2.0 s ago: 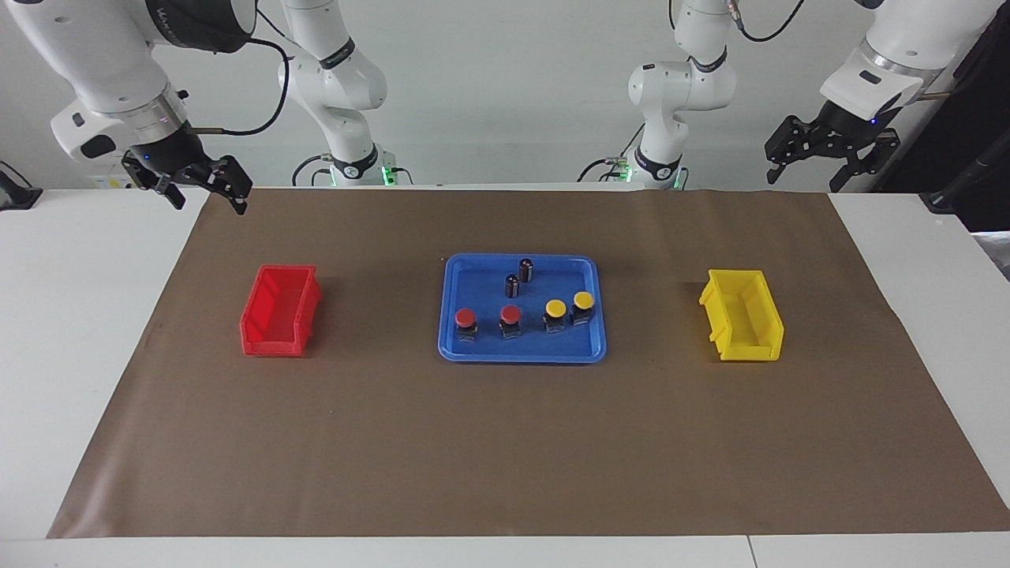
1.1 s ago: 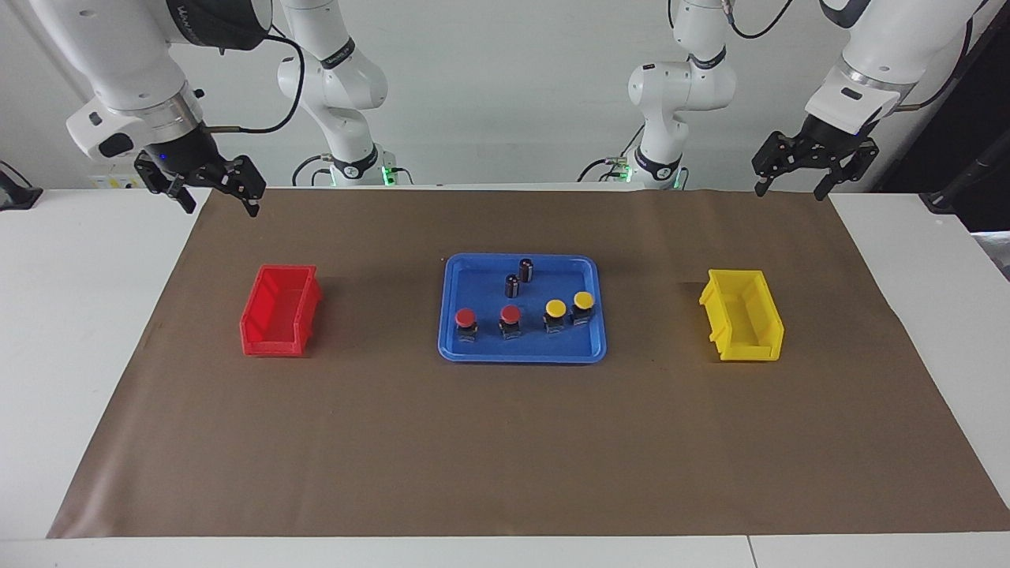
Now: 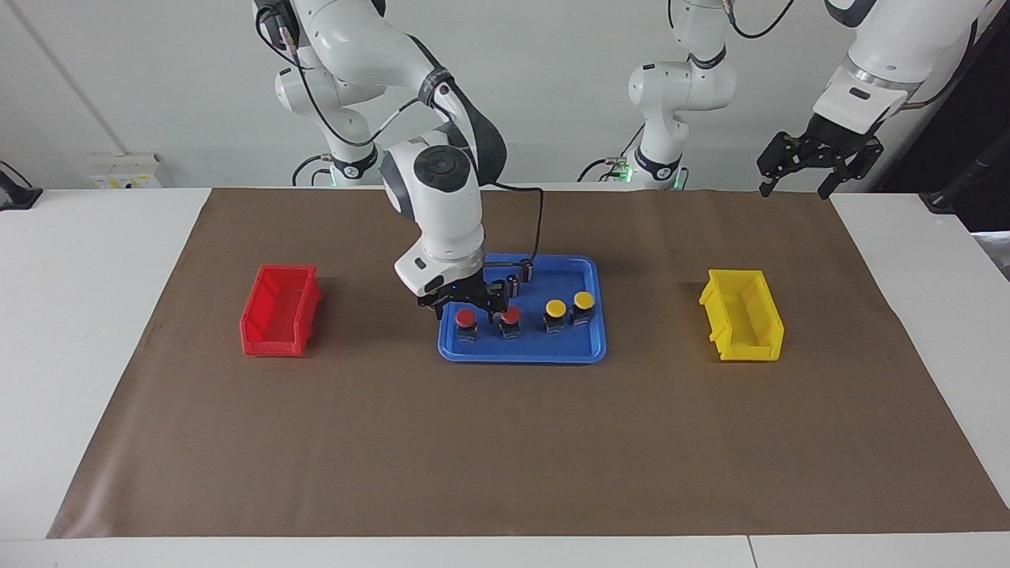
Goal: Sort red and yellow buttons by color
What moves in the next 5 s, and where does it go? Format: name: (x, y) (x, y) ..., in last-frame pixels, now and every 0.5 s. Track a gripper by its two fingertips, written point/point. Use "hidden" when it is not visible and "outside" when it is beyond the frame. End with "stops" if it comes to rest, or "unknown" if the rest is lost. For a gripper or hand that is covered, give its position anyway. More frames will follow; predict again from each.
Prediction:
red button: (466, 325) (466, 325) (451, 321) (429, 314) (407, 308) (307, 285) (283, 290) stops
robot's left gripper: (768, 193)/(822, 194) (768, 193)/(822, 194) (768, 193)/(822, 194) (768, 193)/(822, 194) (763, 197)/(816, 196) (601, 260)/(646, 259) (576, 289)/(612, 287) (566, 299)/(600, 298) (569, 301)/(599, 299) (570, 304)/(597, 302) (574, 306)/(592, 305)
robot's right gripper: (441, 317)/(488, 321) (441, 315)/(478, 318) (447, 319)/(481, 321) (453, 323)/(477, 324) (425, 314)/(446, 315) (287, 281)/(310, 279) (268, 289)/(290, 285) (269, 287)/(290, 283) (276, 292)/(296, 288) (273, 290)/(292, 286) (268, 288)/(295, 283)

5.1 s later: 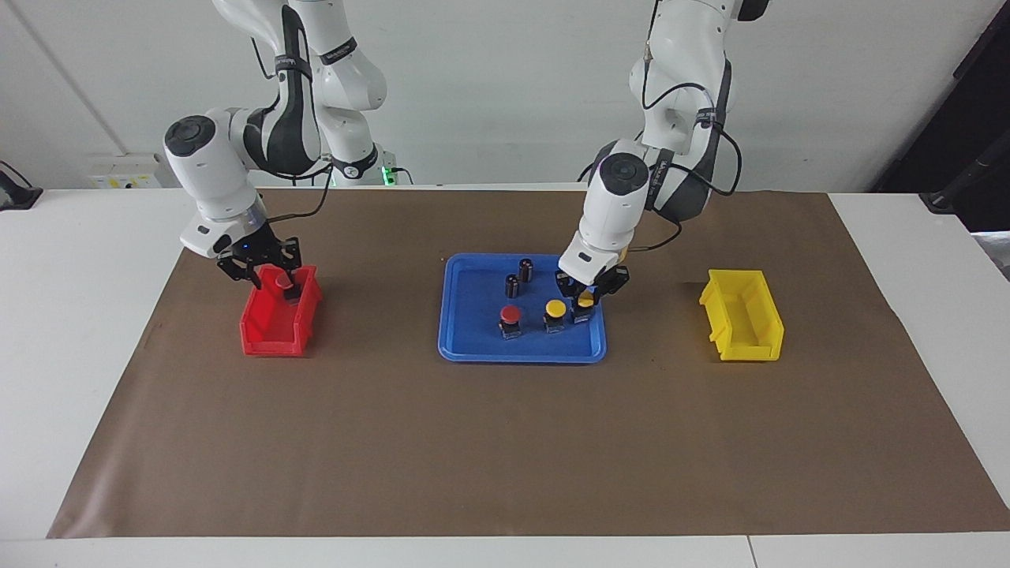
red button: (510, 322) (510, 322) (510, 322) (510, 322) (510, 322) (496, 323) (409, 311) (291, 302) (265, 309) (271, 313) (276, 316)
yellow button: (582, 308) (651, 285) (729, 284) (738, 291) (741, 296) stops
robot's left gripper: (575, 305)/(593, 304) (644, 279)/(665, 279) (758, 279)/(779, 282) (745, 286)/(764, 289) (735, 294)/(753, 297) (737, 294)/(757, 296) (733, 293)/(762, 296) (734, 276)/(780, 279) (581, 280)/(624, 277) (549, 306)/(590, 301) (538, 312)/(576, 307)
robot's right gripper: (261, 287)/(292, 281) (311, 286)/(352, 281) (485, 314)/(528, 316) (502, 327)/(540, 329) (498, 323)/(529, 324) (501, 323)/(521, 324) (403, 315)/(425, 315) (237, 298)/(260, 294) (251, 307)/(272, 303) (261, 315)/(281, 312) (266, 318)/(286, 315)

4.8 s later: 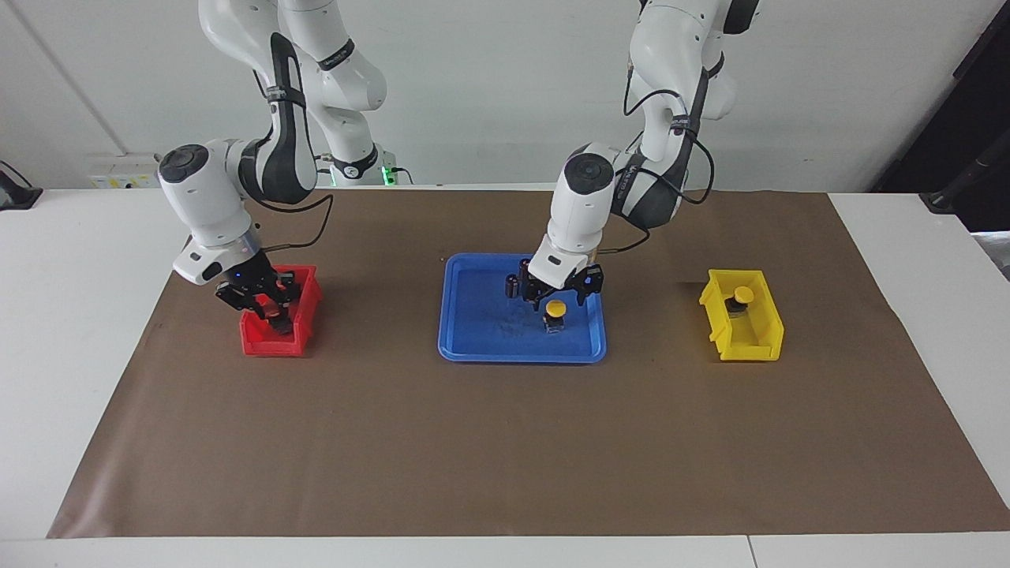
yellow button: (555, 316) (555, 316) (562, 313) (639, 316) (772, 324) (785, 326) (766, 324) (758, 329) stops
robot's left gripper: (537, 309)/(578, 304) (540, 313)/(575, 308) (547, 315)/(565, 312) (618, 313)/(638, 310) (767, 318)/(790, 319) (780, 322)/(803, 324) (762, 317)/(783, 320) (752, 327)/(772, 328) (745, 330)/(771, 331) (748, 325)/(778, 327) (763, 266)/(818, 271)
robot's right gripper: (264, 318)/(283, 314) (257, 317)/(288, 312) (209, 268)/(261, 259) (173, 198)/(232, 196) stops

